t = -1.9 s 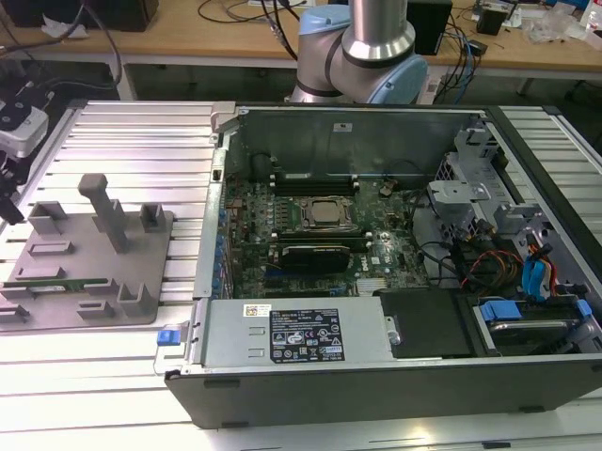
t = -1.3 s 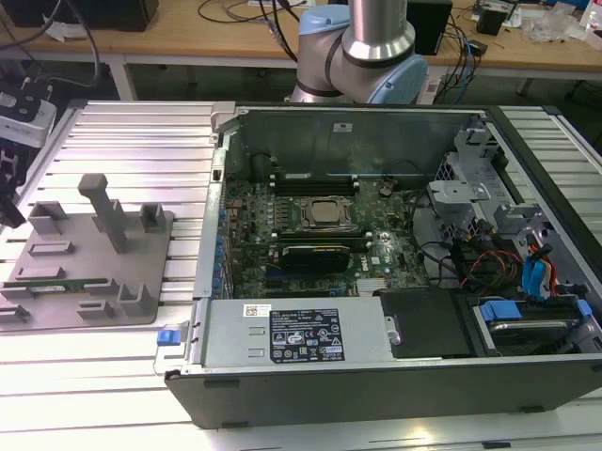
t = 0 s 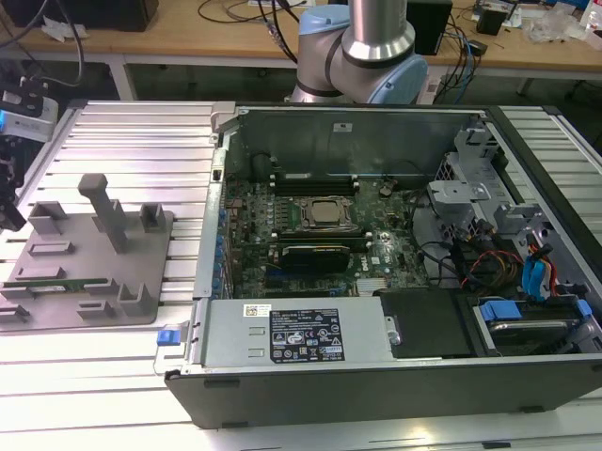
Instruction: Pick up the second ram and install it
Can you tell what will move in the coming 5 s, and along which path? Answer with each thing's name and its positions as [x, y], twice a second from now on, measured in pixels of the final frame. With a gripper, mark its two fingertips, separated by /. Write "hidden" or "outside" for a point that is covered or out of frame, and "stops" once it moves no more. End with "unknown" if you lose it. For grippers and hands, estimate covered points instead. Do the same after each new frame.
gripper: outside outside outside [2, 262]/[2, 262] [6, 268]/[6, 268] [10, 273]/[10, 273] [14, 279]/[14, 279] [17, 283]/[17, 283] [19, 288]/[19, 288] [19, 288]/[19, 288] [21, 282]/[17, 294]

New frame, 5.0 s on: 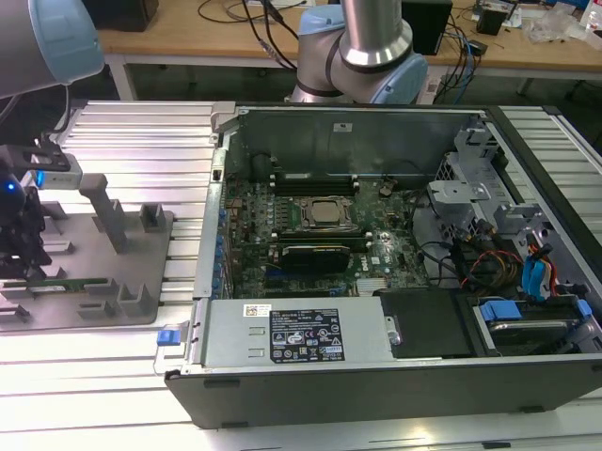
gripper: [21, 282]/[17, 294] [24, 285]/[20, 298] [24, 289]/[20, 302] [27, 293]/[23, 306] [27, 294]/[23, 306] [26, 297]/[24, 303] stops

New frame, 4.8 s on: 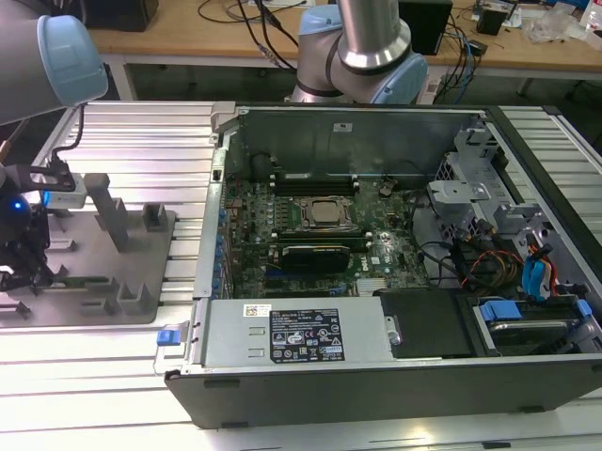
green RAM stick: [57, 283] [55, 279] [53, 275] [49, 268] [44, 260] [38, 252] [34, 247] [32, 243] [29, 240] [26, 236] [23, 232]
gripper: [24, 299]/[24, 299] [23, 298]/[23, 298] [19, 293]/[19, 293] [10, 283]/[10, 283] [3, 275]/[3, 275] outside outside outside outside outside outside

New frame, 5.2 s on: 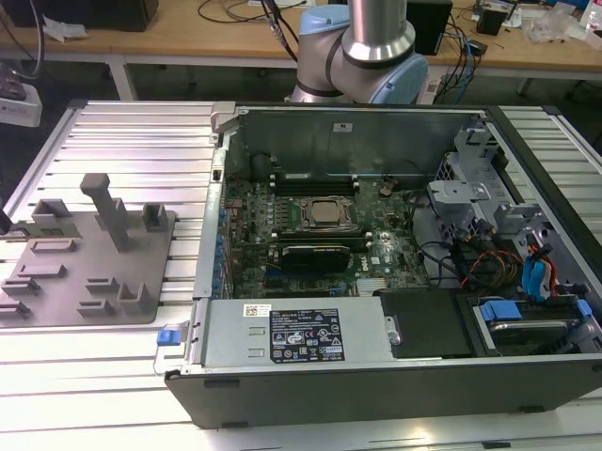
green RAM stick: [22, 231] [19, 228] [16, 223] [10, 216] [5, 208] [2, 198] [1, 194] [0, 188] [0, 181] [0, 173] [0, 170]

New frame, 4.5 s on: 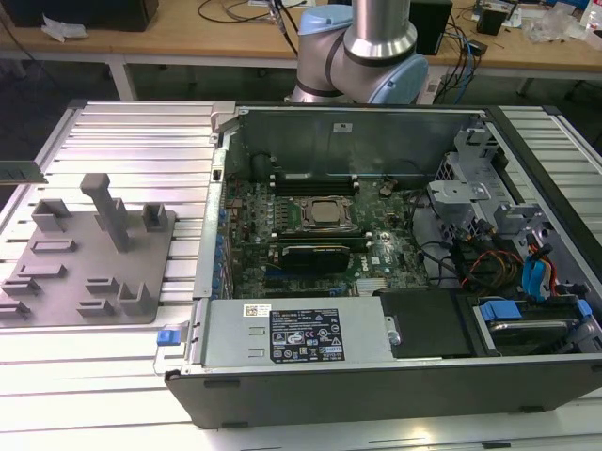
green RAM stick: [0, 173] [0, 170] [0, 167] [0, 164] [2, 163] [4, 163] [6, 163] [9, 163] [17, 163] [24, 163] [37, 163]

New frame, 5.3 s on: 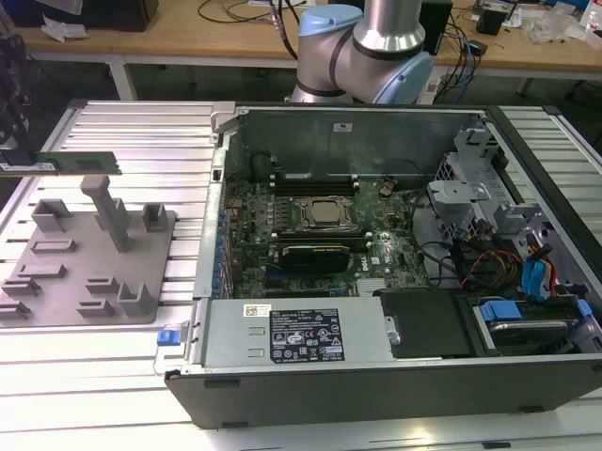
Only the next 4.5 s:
green RAM stick: [44, 163] [60, 163] [76, 163] [92, 163] [108, 163] [124, 163] [141, 163] [158, 163] [177, 163] [198, 163]
gripper: [10, 178]/[10, 178] [28, 178]/[28, 178] [44, 178]/[44, 178] [64, 178]/[64, 178] [77, 178]/[77, 179] [90, 178]/[90, 179] [112, 179]/[112, 179] [129, 179]/[129, 179] [147, 179]/[147, 179] [169, 179]/[169, 179]

